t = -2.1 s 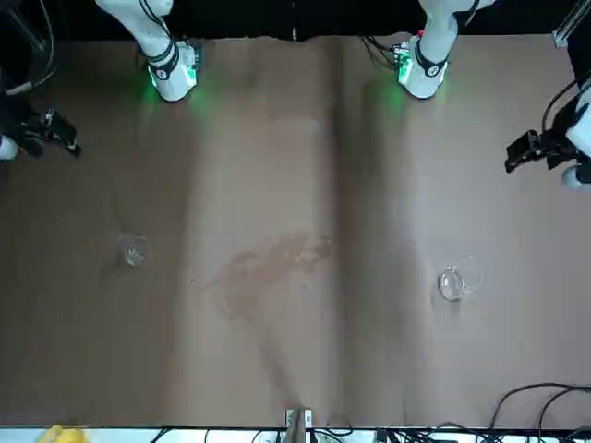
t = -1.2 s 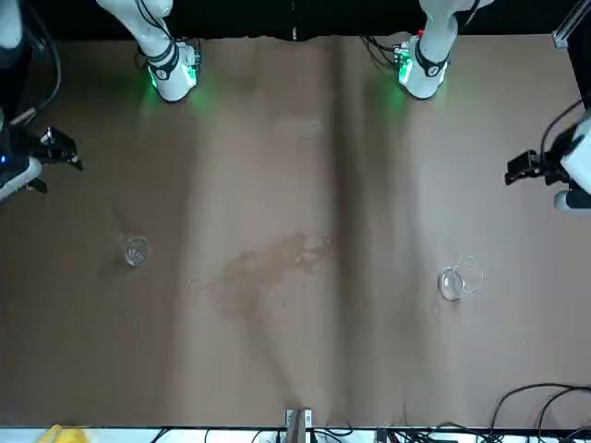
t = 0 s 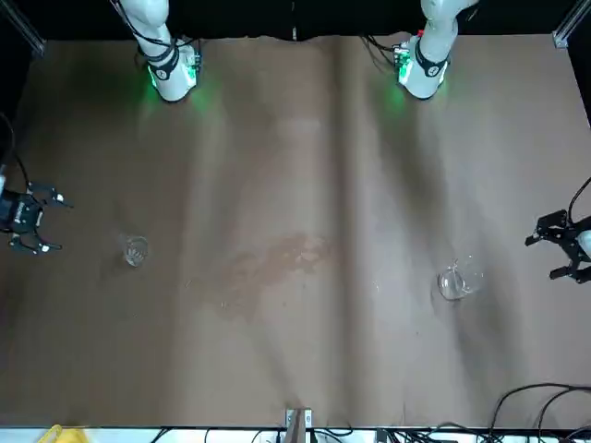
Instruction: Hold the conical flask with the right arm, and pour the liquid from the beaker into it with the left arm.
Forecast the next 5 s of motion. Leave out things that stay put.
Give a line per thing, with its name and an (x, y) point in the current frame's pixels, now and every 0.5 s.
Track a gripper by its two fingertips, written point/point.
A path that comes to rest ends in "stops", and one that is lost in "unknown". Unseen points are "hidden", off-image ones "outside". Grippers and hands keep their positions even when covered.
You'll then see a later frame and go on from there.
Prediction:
clear conical flask: (134, 250) (134, 250) (134, 250) (134, 250) (134, 250) (134, 250) (134, 248) (138, 248) (153, 250) (175, 257) (202, 264)
clear glass beaker: (460, 279) (460, 279) (460, 279) (459, 278) (458, 278) (459, 278) (459, 278) (457, 279) (455, 284) stops
left gripper: (73, 207)/(62, 247) (96, 217)/(87, 255) (112, 221)/(104, 255) (118, 221)/(112, 252) (123, 222)/(119, 249) (126, 223)/(122, 247) (127, 228)/(124, 244) (131, 229)/(129, 244) (145, 230)/(145, 247) (169, 237)/(169, 254) (199, 244)/(197, 262)
right gripper: (525, 244)/(549, 277) (509, 259)/(527, 298) (487, 267)/(502, 305) (479, 266)/(492, 304) (474, 264)/(484, 303) (478, 261)/(493, 297) (461, 254)/(477, 292) (452, 257)/(468, 294) (446, 264)/(462, 301) (442, 269)/(460, 305) (441, 269)/(458, 305)

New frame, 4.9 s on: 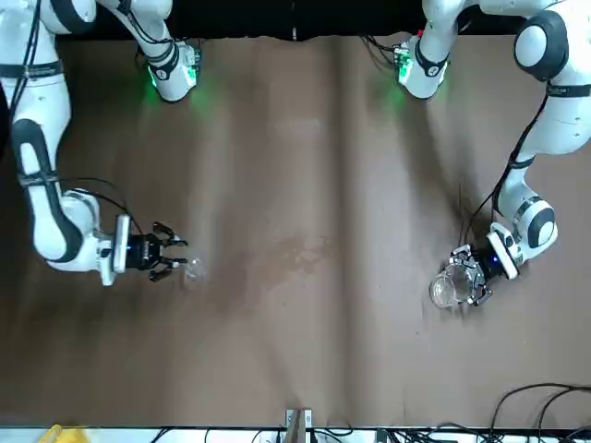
clear conical flask: (193, 264) (229, 265) (263, 264) (289, 256) (303, 253) stops
clear glass beaker: (452, 287) (450, 287) (448, 290) (447, 290) (445, 290) (445, 291) (438, 291) (430, 290) (403, 276) (374, 261) (354, 247)
left gripper: (188, 244)/(187, 261) (228, 246)/(225, 264) (268, 246)/(264, 265) (295, 237)/(289, 255) (311, 233)/(306, 250) stops
right gripper: (441, 269)/(459, 305) (440, 269)/(457, 306) (436, 271)/(453, 308) (434, 272)/(452, 308) (432, 272)/(450, 309) (432, 274)/(450, 311) (426, 272)/(440, 313) (419, 269)/(427, 315) (395, 254)/(400, 302) (371, 238)/(372, 289) (351, 225)/(352, 274)

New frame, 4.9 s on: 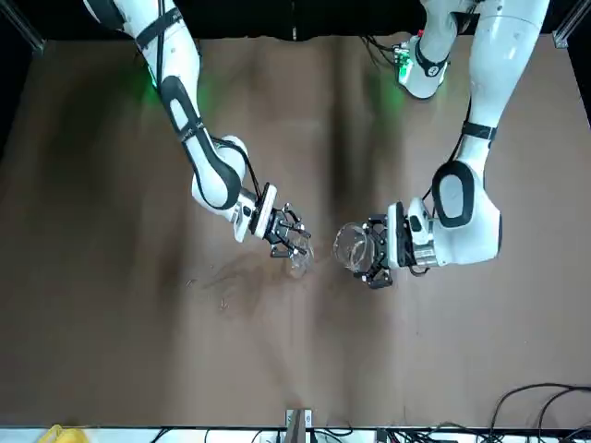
clear glass beaker: (356, 247) (346, 246) (341, 246) (337, 244) (335, 241) (336, 240) (336, 241) (337, 241) (338, 240) stops
right gripper: (352, 225)/(353, 274) (345, 227)/(345, 272) (340, 227)/(340, 271) (339, 226)/(339, 269) (337, 224)/(336, 266) (337, 224)/(335, 264) (338, 225)/(337, 265) (340, 225)/(338, 265) (342, 225)/(339, 264) stops

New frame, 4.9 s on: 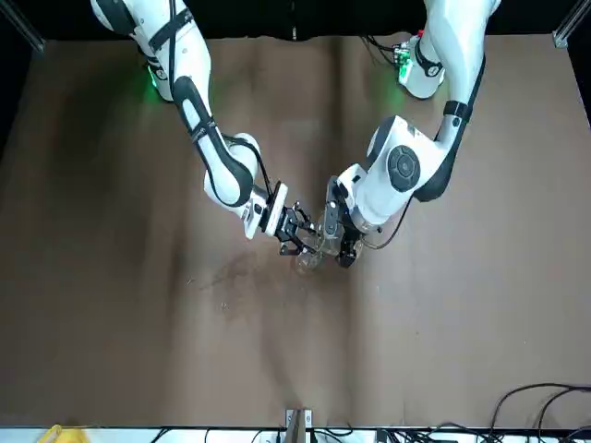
clear conical flask: (309, 254) (309, 254) (309, 254) (309, 254) (309, 254) (309, 254) (309, 254) (309, 254) (306, 258) (299, 268) (291, 277)
clear glass beaker: (340, 237) (340, 235) (339, 234) (339, 233) (338, 231) (337, 231) (337, 231) (339, 232) (351, 234) (376, 237) (401, 239)
left gripper: (320, 234)/(316, 252) (320, 234)/(316, 252) (320, 234)/(316, 252) (320, 234)/(316, 252) (320, 234)/(316, 252) (320, 234)/(316, 252) (320, 234)/(316, 252) (320, 235)/(315, 252) (316, 240)/(311, 257) (308, 251)/(302, 267) (300, 262)/(292, 277)
right gripper: (344, 222)/(340, 261) (344, 220)/(341, 259) (343, 219)/(340, 258) (342, 218)/(340, 257) (341, 217)/(339, 256) (341, 216)/(338, 256) (341, 216)/(338, 256) (343, 215)/(341, 256) (353, 214)/(351, 257) (373, 217)/(371, 262) (393, 219)/(390, 266)

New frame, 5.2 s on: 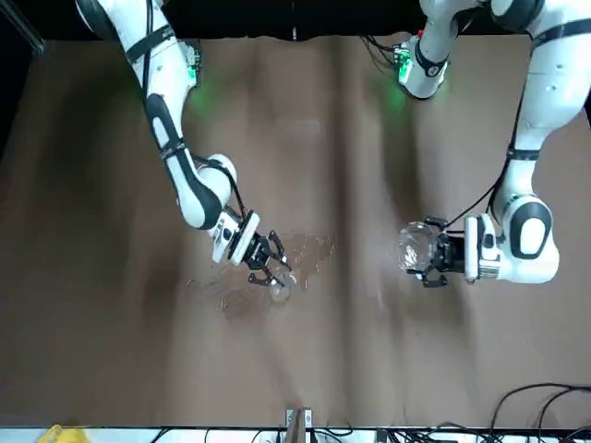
clear conical flask: (282, 286) (266, 297) (243, 305) (207, 297) (172, 289) (137, 270) (132, 259) stops
clear glass beaker: (418, 246) (433, 252) (426, 259) stops
left gripper: (292, 270)/(284, 286) (273, 286)/(265, 302) (248, 297)/(238, 312) (207, 285)/(200, 300) (167, 272)/(161, 289) (129, 251)/(125, 268) (123, 240)/(120, 256) (117, 236)/(111, 258) (103, 233)/(92, 267) (84, 239)/(75, 277) (88, 246)/(78, 282)
right gripper: (410, 224)/(407, 271) (425, 232)/(424, 276) (420, 239)/(421, 278) (420, 239)/(421, 277) (419, 238)/(421, 276) (421, 237)/(424, 276) (425, 235)/(430, 276) (439, 235)/(443, 275) (465, 237)/(467, 278) (457, 227)/(460, 273) (445, 211)/(461, 251)

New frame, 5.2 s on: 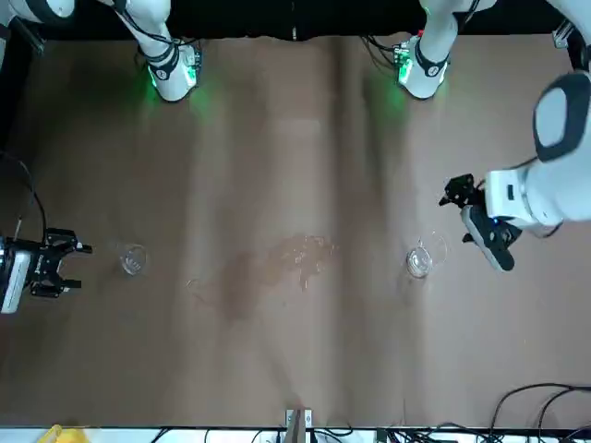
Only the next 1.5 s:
left gripper: (92, 249)/(81, 284) (85, 250)/(67, 280) (86, 242)/(59, 264) (89, 212)/(55, 227)
right gripper: (440, 204)/(463, 240) (441, 182)/(472, 196) (459, 158)/(499, 156) (464, 163)/(504, 161)

